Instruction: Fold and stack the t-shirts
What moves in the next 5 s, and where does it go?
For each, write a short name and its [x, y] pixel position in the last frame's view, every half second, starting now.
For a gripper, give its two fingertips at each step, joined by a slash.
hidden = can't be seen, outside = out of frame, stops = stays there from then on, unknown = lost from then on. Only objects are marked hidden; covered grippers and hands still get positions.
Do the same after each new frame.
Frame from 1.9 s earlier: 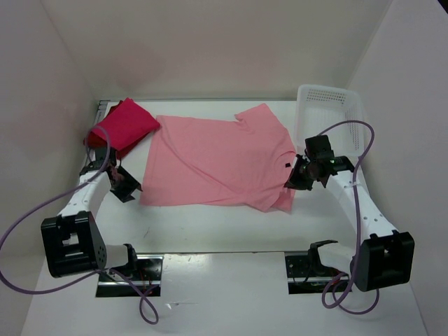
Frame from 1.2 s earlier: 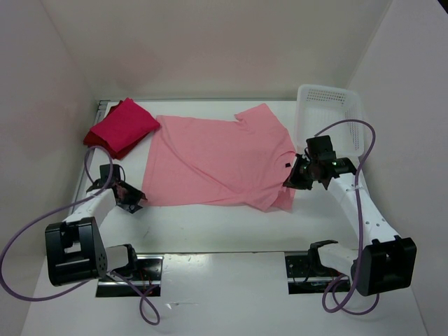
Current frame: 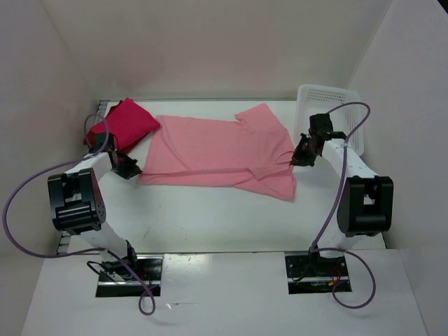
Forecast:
pink t-shirt: [224, 151] [224, 150] [225, 149] [225, 148] [221, 151] [209, 158] [209, 158] [209, 158] [213, 165] [215, 170] [217, 174]
robot's left gripper: [141, 172]/[141, 172] [144, 160]/[144, 159] [137, 166]/[146, 155] [146, 185]/[152, 177] [147, 177]/[147, 177] [130, 192]/[130, 192] [137, 195]/[137, 195] [132, 195]/[132, 195] [131, 199]/[131, 199] [131, 193]/[131, 193] [121, 202]/[132, 183]
robot's right gripper: [292, 164]/[292, 164] [289, 149]/[289, 149] [285, 141]/[289, 143] [288, 153]/[288, 153] [282, 170]/[288, 174] [277, 186]/[283, 190] [275, 197]/[282, 202] [284, 192]/[284, 192] [289, 200]/[289, 200] [295, 201]/[295, 201] [292, 191]/[306, 203]

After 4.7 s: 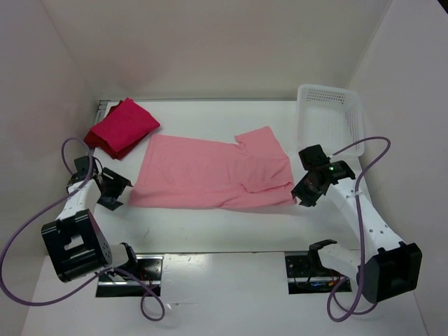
robot's left gripper: [123, 202]/[131, 187] [133, 180]/[137, 173] [153, 154]/[155, 152] [186, 164]/[189, 162] [199, 193]/[203, 192] [197, 195]/[201, 194] [197, 196]/[201, 195] [196, 195]/[200, 194] [194, 192]/[199, 191] [174, 189]/[179, 186] [155, 171]/[161, 167]
robot's right gripper: [295, 199]/[300, 202] [287, 182]/[287, 182] [268, 161]/[271, 162] [245, 175]/[250, 176] [243, 187]/[249, 188] [247, 194]/[250, 194] [246, 180]/[246, 180] [240, 168]/[247, 168] [253, 175]/[253, 175] [207, 199]/[207, 199] [182, 202]/[182, 202]

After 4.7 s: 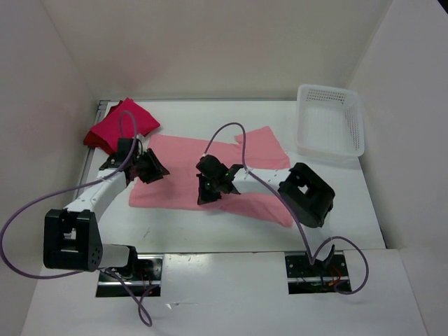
pink t-shirt: [219, 176] [216, 182] [214, 187] [209, 197] [209, 197] [209, 197] [210, 195] [211, 188] stops
robot's left gripper: [164, 176]/[169, 173] [148, 167]/[154, 163] [140, 164]/[145, 160] [134, 167]/[138, 163] [127, 175]/[132, 170] [124, 177]/[129, 172] [131, 177]/[131, 177] [134, 152]/[134, 152] [137, 158]/[137, 158] stops
robot's right gripper: [199, 203]/[199, 203] [175, 198]/[175, 198] [172, 214]/[172, 214] [178, 217]/[180, 216] [229, 151]/[230, 151] [246, 143]/[248, 143] [240, 133]/[246, 134] [251, 123]/[257, 124] [251, 127]/[257, 128] [247, 132]/[251, 132] [251, 132]/[251, 132]

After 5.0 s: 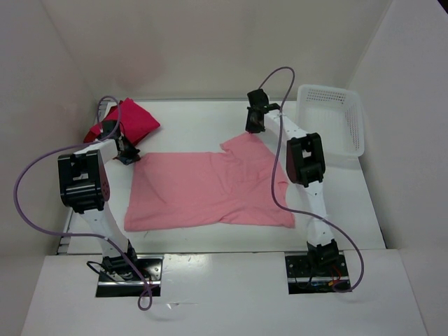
pink t-shirt: [211, 186] [210, 188] [209, 196] [209, 200] stops
robot's left gripper: [139, 159]/[139, 159] [137, 161]/[137, 161] [132, 170]/[132, 170] [127, 177]/[127, 177] [122, 168]/[125, 165] [155, 173]/[158, 171] [158, 181]/[162, 180] [158, 182]/[162, 181] [157, 182]/[162, 180] [157, 182]/[162, 180] [153, 176]/[157, 174]
robot's right gripper: [251, 132]/[251, 132] [266, 139]/[266, 139] [279, 169]/[279, 169] [282, 191]/[282, 191] [283, 193]/[283, 194] [250, 185]/[255, 186] [250, 181]/[255, 182] [247, 184]/[251, 185] [251, 184]/[255, 184] [251, 184]/[251, 184] [242, 211]/[242, 211]

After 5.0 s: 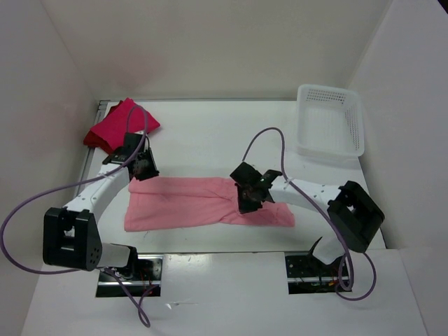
pink t-shirt: [208, 202] [208, 202] [208, 202] [207, 203] [205, 203] [203, 203] [212, 196] [219, 191] stops
robot's left gripper: [152, 175]/[157, 174] [145, 172]/[150, 171] [148, 174]/[148, 174] [150, 180]/[150, 180] [152, 181]/[152, 181] [152, 180]/[152, 180] [138, 179]/[139, 179] [140, 176]/[141, 175] [146, 167]/[147, 166] [147, 165]/[148, 164] [148, 160]/[150, 159]
robot's right gripper: [242, 211]/[242, 211] [222, 193]/[222, 193] [192, 177]/[196, 176] [187, 180]/[187, 180] [183, 190]/[183, 190] [184, 203]/[184, 203] [228, 180]/[228, 180] [230, 165]/[231, 165] [188, 193]/[188, 193] [174, 215]/[174, 215] [173, 187]/[174, 186]

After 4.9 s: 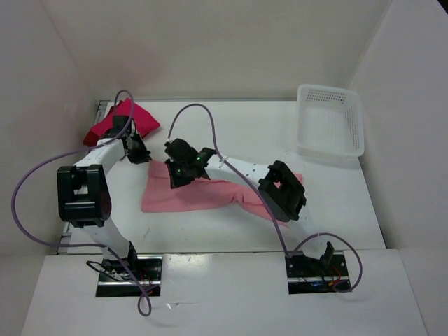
robot's left gripper: [149, 160]/[150, 159] [138, 199]/[144, 192] [137, 211]/[141, 203] [142, 206]/[142, 206] [131, 186]/[131, 186] [121, 162]/[124, 159] [149, 153]/[149, 153] [151, 154]/[151, 154] [150, 158]/[150, 158] [136, 164]/[136, 164] [161, 164]/[161, 164]
robot's right gripper: [172, 188]/[173, 188] [217, 167]/[217, 167] [219, 178]/[222, 178] [217, 181]/[220, 181] [221, 188]/[226, 188] [229, 192]/[229, 192] [217, 182]/[217, 182] [213, 177]/[213, 177] [214, 175]/[215, 175] [227, 161]/[229, 162] [240, 179]/[240, 179]

